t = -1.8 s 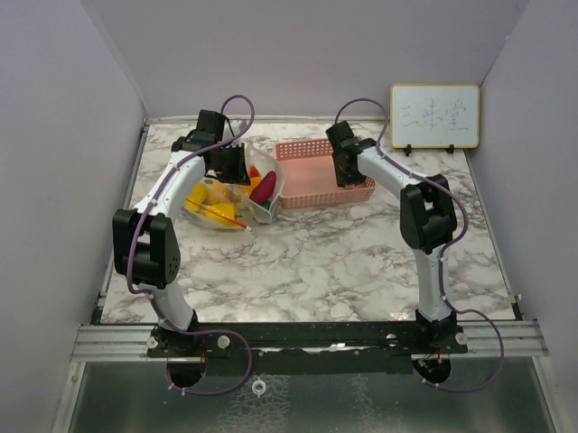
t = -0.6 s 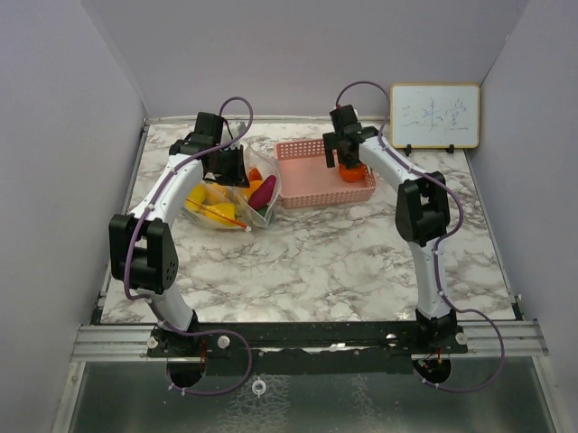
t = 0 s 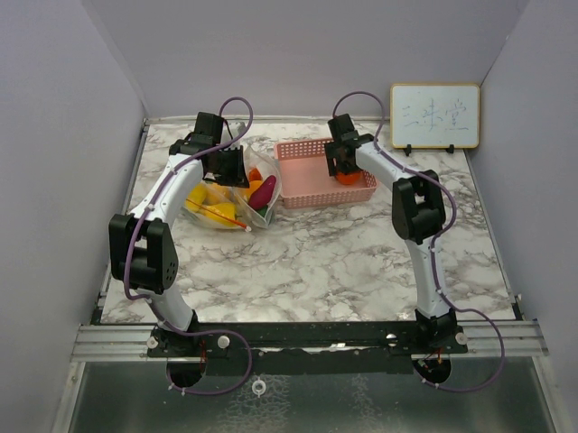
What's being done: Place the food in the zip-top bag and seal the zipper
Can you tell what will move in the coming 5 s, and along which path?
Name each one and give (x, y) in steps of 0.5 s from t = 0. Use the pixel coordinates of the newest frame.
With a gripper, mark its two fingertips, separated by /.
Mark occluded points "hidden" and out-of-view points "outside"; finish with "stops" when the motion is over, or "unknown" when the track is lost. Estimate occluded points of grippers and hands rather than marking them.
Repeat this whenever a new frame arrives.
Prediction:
orange toy persimmon: (348, 174) (324, 149) (291, 168) (267, 194) (266, 200) (265, 205) (267, 205) (270, 210) (272, 204) stops
robot's left gripper: (249, 185)/(249, 185) (249, 185)/(249, 185) (251, 180)/(252, 180) (254, 187)/(254, 186) (255, 185)/(256, 185) (256, 183)/(257, 183) (260, 184)/(261, 184) (254, 176)/(267, 177) (217, 159)/(244, 170) (232, 141)/(246, 163) (228, 145)/(245, 162)
robot's right gripper: (337, 174)/(358, 170) (312, 154)/(333, 152) (250, 178)/(262, 172) (252, 169)/(273, 164) (256, 133)/(284, 132) (250, 149)/(273, 148) (254, 149)/(263, 148) (261, 150)/(263, 150) (269, 139)/(270, 138) (265, 149)/(265, 149) (261, 118)/(289, 112)

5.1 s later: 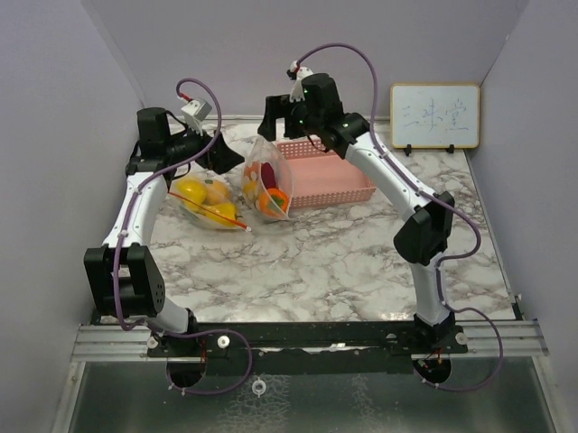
orange toy persimmon: (274, 202) (274, 202) (275, 201) (284, 197) (289, 210) (294, 212) (293, 205) (295, 198) stops
polka-dot zip-top bag of toy food: (266, 181) (268, 182) (269, 181) (271, 178) (271, 192) (273, 198) (271, 194) stops
robot's left gripper: (224, 145)/(244, 157) (221, 161)/(243, 164) (204, 158)/(232, 161) (218, 146)/(240, 165) (248, 143)/(258, 172) (259, 161)/(263, 176) (262, 164)/(262, 165) stops
robot's right gripper: (258, 131)/(286, 125) (251, 145)/(278, 138) (269, 148)/(271, 147) (265, 144)/(267, 143) (261, 159)/(262, 158) (261, 166)/(262, 165) (265, 164)/(267, 160) (256, 152)/(260, 142) (256, 149)/(256, 147) (261, 157)/(267, 146) (255, 154)/(263, 138)

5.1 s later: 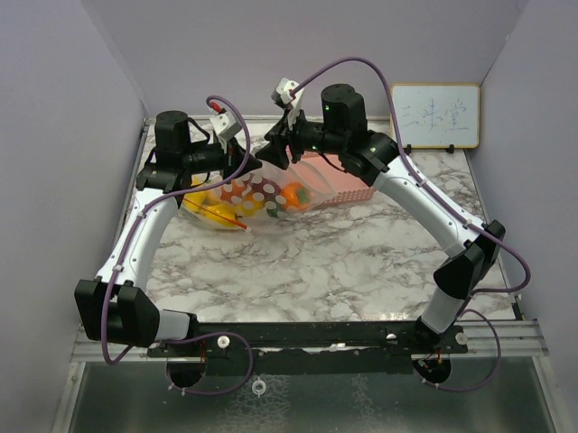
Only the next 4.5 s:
orange toy persimmon: (295, 197) (296, 197) (294, 199) (296, 199) (296, 190) (293, 204) (296, 191) (291, 186) stops
polka-dot zip-top bag of toy food: (272, 189) (272, 189) (270, 190) (273, 191) (273, 184) (270, 195) (266, 193) (262, 184) stops
robot's left gripper: (263, 162)/(263, 163) (262, 162)/(263, 163) (262, 162)/(263, 162) (265, 162)/(265, 162) (265, 152)/(271, 165) (269, 153)/(272, 165) (273, 159)/(273, 159) (263, 150)/(263, 150) (256, 145)/(256, 146) (252, 144)/(252, 145)
robot's right gripper: (255, 154)/(263, 138) (253, 153)/(257, 143) (258, 149)/(259, 147) (269, 152)/(271, 149) (266, 142)/(267, 140) (263, 151)/(264, 149) (269, 152)/(270, 149) (291, 155)/(292, 153) (303, 162)/(305, 160) (322, 171)/(324, 169)

